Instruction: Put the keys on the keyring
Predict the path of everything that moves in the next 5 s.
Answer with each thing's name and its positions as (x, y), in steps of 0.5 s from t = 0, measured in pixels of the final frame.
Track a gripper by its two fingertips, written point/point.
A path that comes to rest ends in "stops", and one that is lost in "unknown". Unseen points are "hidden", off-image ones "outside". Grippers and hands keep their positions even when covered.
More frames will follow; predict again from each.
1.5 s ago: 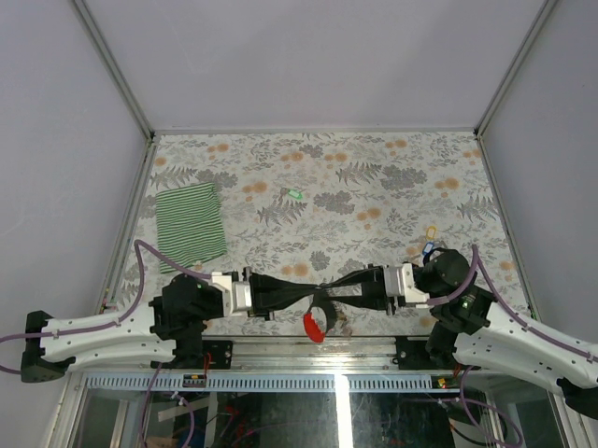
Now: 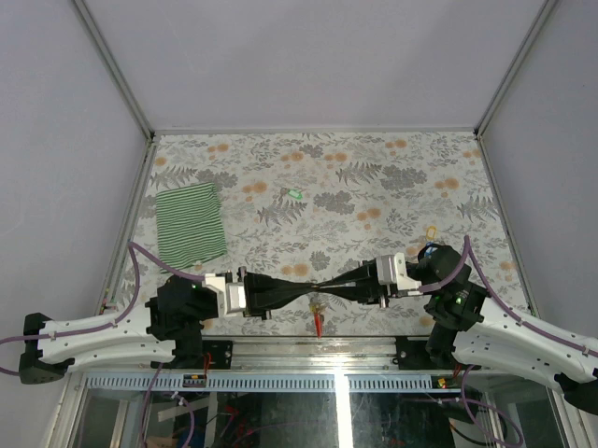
red-handled metal keyring with keys: (317, 312) (318, 305) (320, 299) (321, 292) (318, 255) (319, 268) (343, 284) (338, 295) (347, 301) (354, 301) (331, 307)
robot's left gripper: (316, 288)/(316, 289) (306, 288)/(308, 300) (303, 288)/(304, 298) (302, 287)/(303, 295) (295, 262)/(298, 274) (294, 255)/(297, 267) (310, 257)/(313, 270) (326, 267)/(329, 280) (340, 275)/(342, 288) (342, 277)/(344, 290) (346, 280)/(347, 290)
robot's right gripper: (314, 288)/(314, 287) (322, 285)/(322, 285) (328, 284)/(328, 284) (322, 265)/(322, 265) (327, 229)/(327, 229) (322, 243)/(322, 243) (337, 257)/(337, 257) (349, 273)/(349, 273) (351, 279)/(351, 279) (350, 282)/(350, 282) (350, 284)/(350, 284)

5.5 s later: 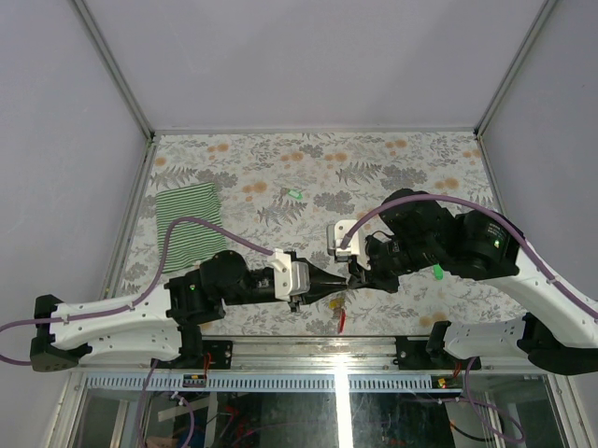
red-handled metal keyring with keys: (340, 307) (349, 305) (336, 309) (339, 306) (326, 304) (318, 300) (266, 268) (292, 270) (270, 244) (285, 258) (292, 258)
robot's left gripper: (349, 283)/(349, 288) (349, 283)/(350, 291) (351, 284)/(352, 291) (348, 286)/(348, 287) (325, 283)/(325, 284) (318, 278)/(319, 279) (268, 246)/(269, 246) (274, 244)/(274, 244) (273, 221)/(273, 221) (283, 225)/(283, 226) (286, 228)/(286, 228)
robot's right gripper: (349, 285)/(349, 285) (349, 285)/(349, 285) (350, 285)/(350, 285) (349, 288)/(348, 276) (350, 282)/(351, 267) (333, 280)/(333, 265) (332, 230)/(344, 218) (334, 197)/(347, 192) (380, 226)/(396, 226) (394, 254)/(410, 256) (399, 259)/(411, 261)

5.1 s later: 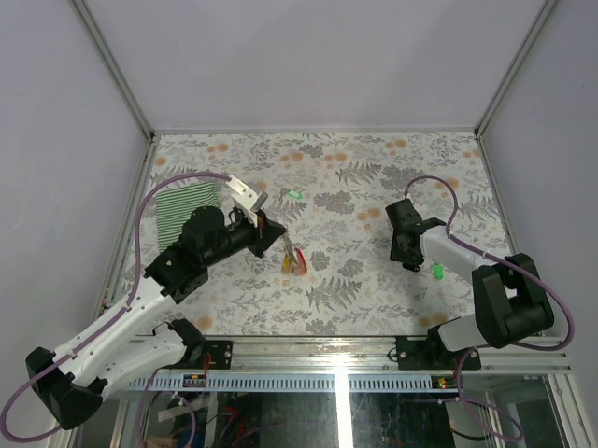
red-handled metal keyring with keys: (293, 256) (292, 255) (291, 247) (291, 253) (292, 259) (293, 251) (302, 257) (309, 261) (305, 255) (303, 252) (308, 261)
key with black tag: (411, 265) (410, 263) (404, 259) (390, 253) (361, 244) (341, 236) (326, 241) (313, 244) (311, 241) stops
robot's left gripper: (286, 228)/(286, 228) (286, 229)/(287, 229) (287, 229)/(287, 230) (286, 227)/(286, 228) (285, 226)/(285, 226) (294, 218)/(295, 218) (304, 225)/(304, 226) stops
robot's right gripper: (400, 260)/(410, 261) (402, 259)/(407, 260) (406, 257)/(406, 257) (392, 246)/(392, 246) (360, 236)/(360, 236) (346, 225)/(346, 225) (323, 231)/(323, 231) (315, 239)/(315, 239) (313, 232)/(313, 232) (311, 229)/(311, 229) (310, 226)/(310, 226)

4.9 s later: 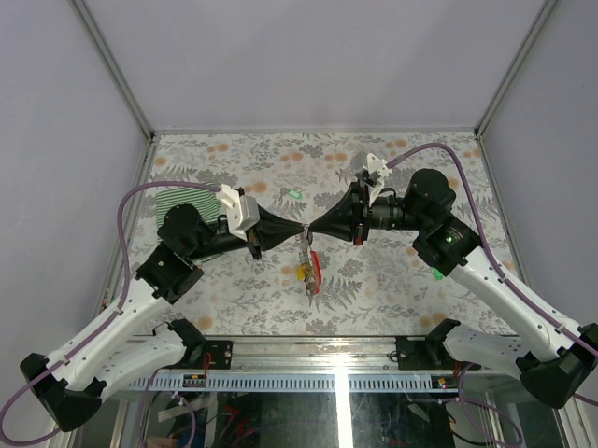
red-handled metal keyring with keys: (309, 262) (300, 250) (300, 249) (300, 249) (301, 251) (302, 253) (306, 254) (307, 254) (303, 251) (303, 250) (301, 241)
key with black tag: (310, 237) (308, 234) (310, 234) (310, 235) (310, 235) (310, 236) (311, 237) (311, 237) (313, 237) (315, 235) (314, 215)
robot's left gripper: (304, 226)/(304, 227) (304, 227)/(305, 227) (304, 227)/(305, 228) (304, 228)/(304, 228) (305, 226)/(305, 227) (306, 226)/(306, 227) (306, 228)/(306, 228) (305, 228)/(306, 228) (305, 228)/(305, 229) (304, 226)/(304, 227) (298, 206)/(298, 207)
robot's right gripper: (310, 226)/(310, 226) (309, 223)/(309, 223) (310, 223)/(310, 223) (312, 226)/(312, 226) (312, 226)/(312, 226) (312, 226)/(312, 226) (312, 227)/(312, 227) (313, 227)/(313, 227) (314, 227)/(314, 227) (316, 226)/(316, 226) (314, 207)/(314, 207)

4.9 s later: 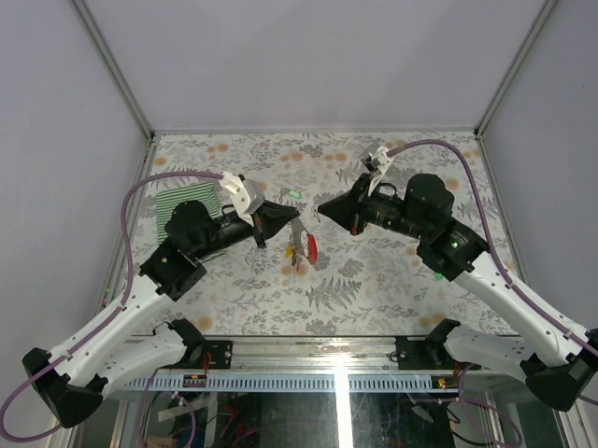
red-handled metal keyring with keys: (302, 243) (295, 232) (295, 229) (293, 237) (293, 231) (293, 230) (293, 239) (289, 244) (293, 266) (294, 274) (294, 274)
key with black tag: (317, 215) (304, 217) (298, 210) (297, 211) (296, 212) (297, 214) (293, 220) (291, 227) (297, 248) (298, 258) (298, 262)
robot's left gripper: (299, 210)/(300, 211) (293, 200)/(294, 201) (292, 201)/(293, 201) (292, 201)/(292, 202) (291, 201)/(291, 201) (290, 201)/(290, 202) (289, 204)/(289, 205) (287, 213)/(287, 213) (291, 235)/(292, 236) (292, 245)/(292, 246) (295, 248)/(295, 249)
robot's right gripper: (319, 208)/(319, 208) (306, 208)/(306, 208) (300, 200)/(300, 200) (299, 200)/(299, 200) (299, 201)/(299, 201) (300, 202)/(300, 202) (295, 209)/(295, 209) (311, 225)/(316, 215) (314, 256)/(315, 242) (310, 259)/(310, 245) (298, 259)/(298, 246)

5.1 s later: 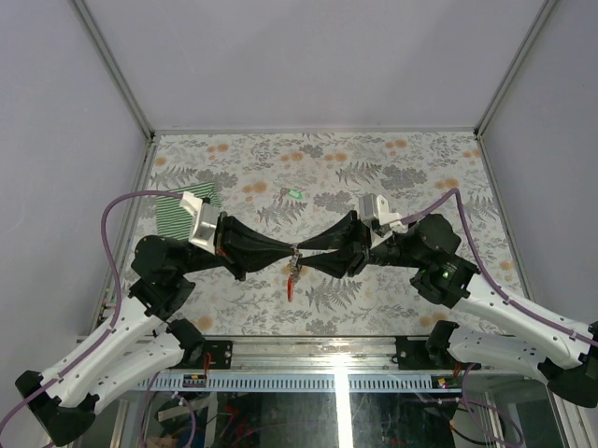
red-handled metal keyring with keys: (293, 273) (292, 276) (291, 277) (290, 281) (304, 284) (324, 289) (322, 293) (315, 292) stops
key with black tag: (298, 262) (297, 265) (296, 267) (301, 270) (320, 274) (343, 281) (344, 284) (338, 285) stops
robot's left gripper: (295, 249)/(295, 250) (294, 250)/(294, 251) (294, 250)/(294, 251) (294, 251)/(294, 252) (289, 240)/(291, 254) (304, 246)/(306, 259) (315, 259)/(314, 270) (324, 261)/(323, 272) (328, 267)/(327, 275) stops
robot's right gripper: (298, 259)/(298, 246) (295, 258)/(295, 249) (293, 259)/(293, 250) (293, 256)/(293, 256) (316, 262)/(316, 262) (337, 272)/(337, 272) (330, 273)/(330, 273) (327, 275)/(327, 275) stops

